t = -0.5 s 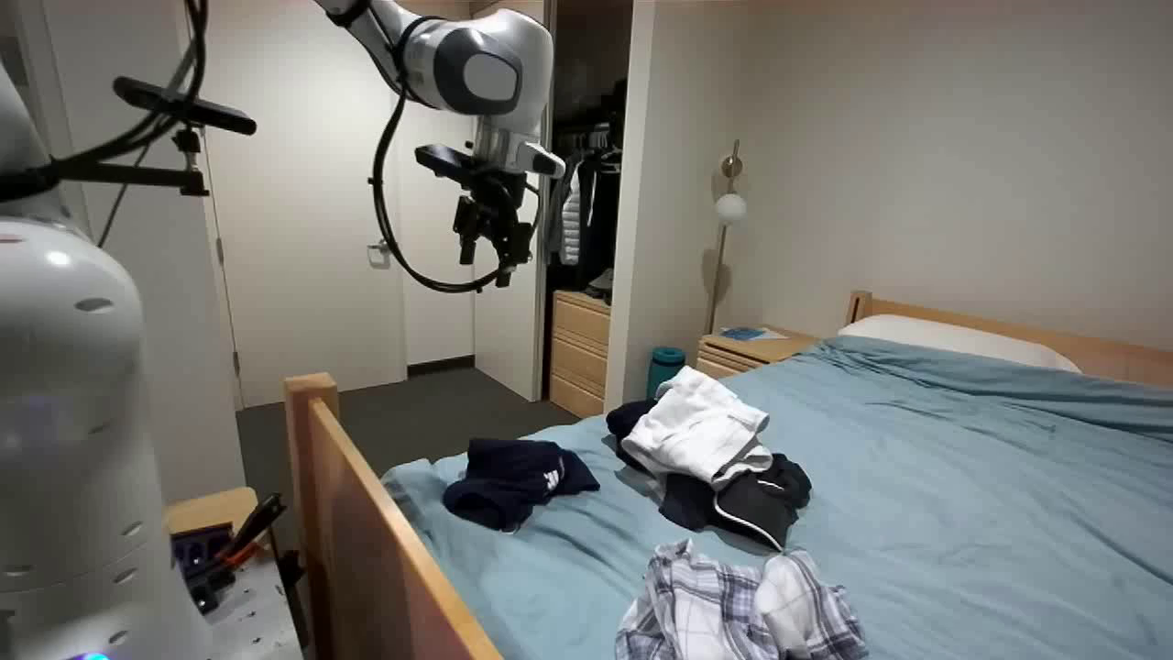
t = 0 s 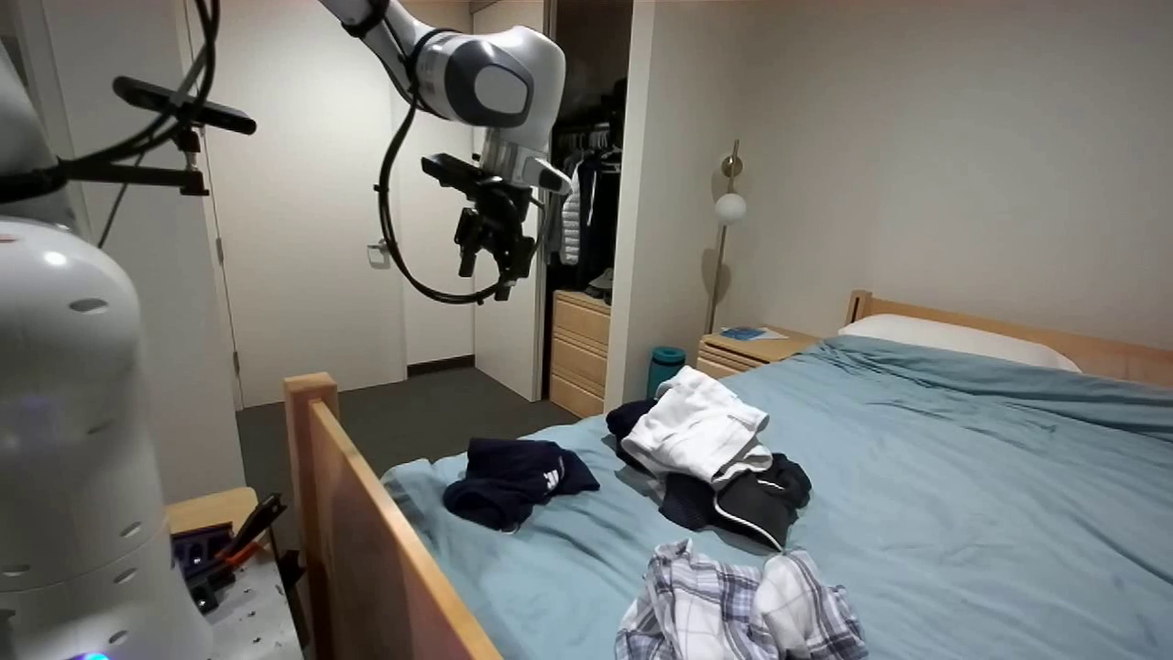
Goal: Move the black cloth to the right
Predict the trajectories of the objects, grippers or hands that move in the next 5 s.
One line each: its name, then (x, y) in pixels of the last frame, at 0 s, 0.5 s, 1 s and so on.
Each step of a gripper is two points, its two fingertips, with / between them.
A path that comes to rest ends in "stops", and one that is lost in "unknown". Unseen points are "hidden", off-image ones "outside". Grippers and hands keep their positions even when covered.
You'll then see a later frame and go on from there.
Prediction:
black shirt with white logo: (515, 480) (515, 480) (515, 480) (515, 480) (515, 480) (515, 480) (515, 480) (516, 481) (518, 482) (535, 473) (578, 450)
gripper: (499, 299)/(467, 278) (505, 301)/(474, 278) (557, 369)/(536, 335) (540, 376)/(516, 342) (538, 388)/(513, 357) (524, 431)/(505, 402) (548, 456)/(532, 433) (543, 477)/(529, 452) (544, 479)/(538, 466) (559, 460)/(557, 456) (593, 415)/(591, 411)

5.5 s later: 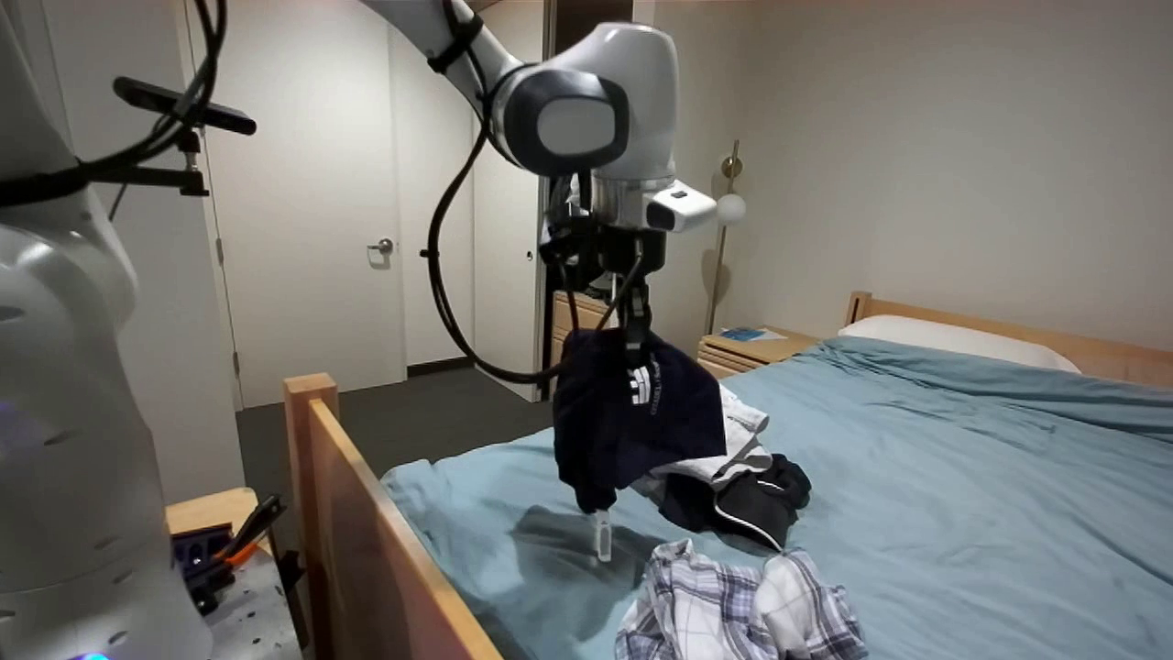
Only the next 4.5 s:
black shirt with white logo: (629, 412) (678, 389) (709, 420) (761, 521) (783, 586) (774, 596) stops
gripper: (632, 362)/(630, 357) (659, 325)/(658, 319) (692, 354)/(693, 348) (747, 451)/(749, 444) (778, 534)/(782, 527) (784, 548)/(792, 538) (808, 541)/(835, 505) (746, 402)/(774, 365) (621, 326)/(637, 301) (598, 336)/(604, 311)

